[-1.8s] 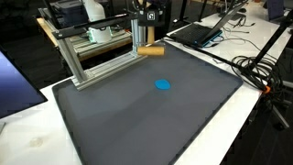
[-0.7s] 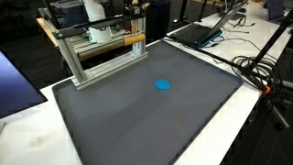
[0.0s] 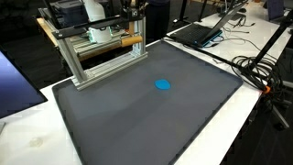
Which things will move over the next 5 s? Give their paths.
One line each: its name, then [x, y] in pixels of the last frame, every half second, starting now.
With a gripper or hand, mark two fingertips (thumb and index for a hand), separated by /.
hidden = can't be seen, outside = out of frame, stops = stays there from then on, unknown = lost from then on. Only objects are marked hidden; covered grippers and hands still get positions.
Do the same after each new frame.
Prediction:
wooden roller tool: [132, 35] [129, 36] [127, 34] [127, 34] [126, 34] [125, 34] [125, 33] [125, 33] [125, 33] stops
human hand: [147, 3]/[143, 6] [147, 3]/[143, 6] [142, 4]/[137, 9] [141, 4]/[135, 9] stops
gripper: [127, 18]/[136, 17] [125, 19]/[133, 18] [123, 17]/[131, 16] [122, 17]/[130, 16] [119, 17]/[127, 15] [118, 16]/[131, 13] [118, 16]/[132, 12] [118, 16]/[132, 13] [117, 16]/[132, 14] [116, 16]/[131, 15] [115, 15]/[130, 14]

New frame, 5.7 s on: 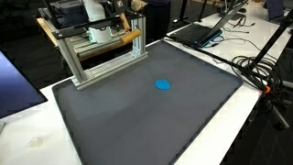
gripper: [112, 11]/[128, 9] [113, 9]/[129, 8] [114, 10]/[131, 8] [114, 6]/[131, 5] outside outside [113, 5]/[129, 3] [115, 13]/[131, 11] [116, 16]/[131, 13] [112, 11]/[128, 9] outside

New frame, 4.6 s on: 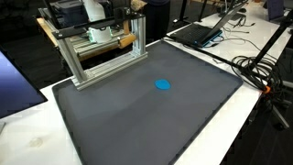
gripper: [112, 9]/[128, 7] outside outside [122, 10]/[139, 7] [120, 13]/[137, 10] [116, 12]/[133, 10] [117, 11]/[134, 8] [123, 6]/[142, 3] outside outside outside

